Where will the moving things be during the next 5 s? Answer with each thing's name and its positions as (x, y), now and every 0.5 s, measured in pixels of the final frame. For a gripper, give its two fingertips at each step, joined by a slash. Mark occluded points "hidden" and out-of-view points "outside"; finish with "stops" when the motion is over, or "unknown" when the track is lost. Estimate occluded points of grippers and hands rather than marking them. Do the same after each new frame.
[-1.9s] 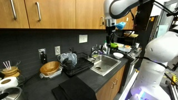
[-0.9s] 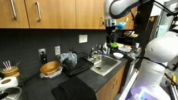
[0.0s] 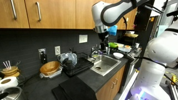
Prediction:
gripper: (107, 47)/(105, 53) (99, 50)/(98, 56) (90, 54)/(90, 62) (83, 57)/(84, 66) (83, 57)/(83, 66) (68, 60)/(68, 70) (60, 62)/(57, 71) (62, 63)/(58, 71) (67, 71)/(64, 80) (68, 70)/(65, 79) (69, 69)/(65, 76)

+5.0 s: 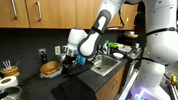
gripper: (69, 69)/(65, 76) (68, 73)/(64, 79) (68, 75)/(64, 81) (69, 78)/(66, 84) (69, 80)/(66, 85) (70, 80)/(66, 86) (71, 84)/(67, 90) (68, 89)/(64, 96) (68, 89)/(63, 96) (68, 87)/(63, 94) (68, 87)/(63, 95)

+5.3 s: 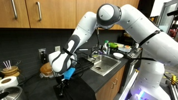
gripper: (68, 88)/(63, 96) (67, 91)/(62, 99) (67, 91)/outside (67, 91)/outside (66, 93)/outside (67, 92)/outside (64, 95)/outside (65, 95)/outside (69, 91)/outside (70, 90)/outside (72, 89)/(67, 98)

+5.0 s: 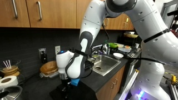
black cloth: (75, 92) (75, 92) (74, 93) (73, 93) (72, 93) (72, 94) (71, 94) (71, 94) (71, 93) (72, 92) (72, 91)
gripper: (72, 89)/(67, 98) (70, 91)/outside (67, 93)/outside (65, 95)/(65, 97) (65, 96)/(64, 96) (62, 99)/(62, 99) (63, 96)/(62, 97) (65, 91)/(64, 92) (66, 86)/(66, 86) (69, 81)/(69, 81) (73, 77)/(73, 78)

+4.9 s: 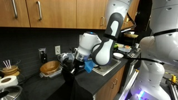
gripper: (72, 78)/(72, 78) (75, 76)/(74, 76) (76, 74)/(76, 74) (78, 73)/(78, 73) (78, 72)/(78, 72) (70, 76)/(67, 80) (61, 83)/(56, 93) (60, 82)/(56, 92) (60, 82)/(57, 92) (61, 82)/(56, 91) (63, 88)/(56, 99)

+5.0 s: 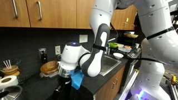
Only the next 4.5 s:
gripper: (63, 88)/(56, 99) (68, 92)/outside (74, 88)/(64, 96) (75, 85)/(65, 92) (73, 82)/(65, 87) (74, 86)/(66, 91) (76, 86)/(68, 91) (76, 87)/(68, 91) (79, 88)/(71, 93) (81, 87)/(73, 92)

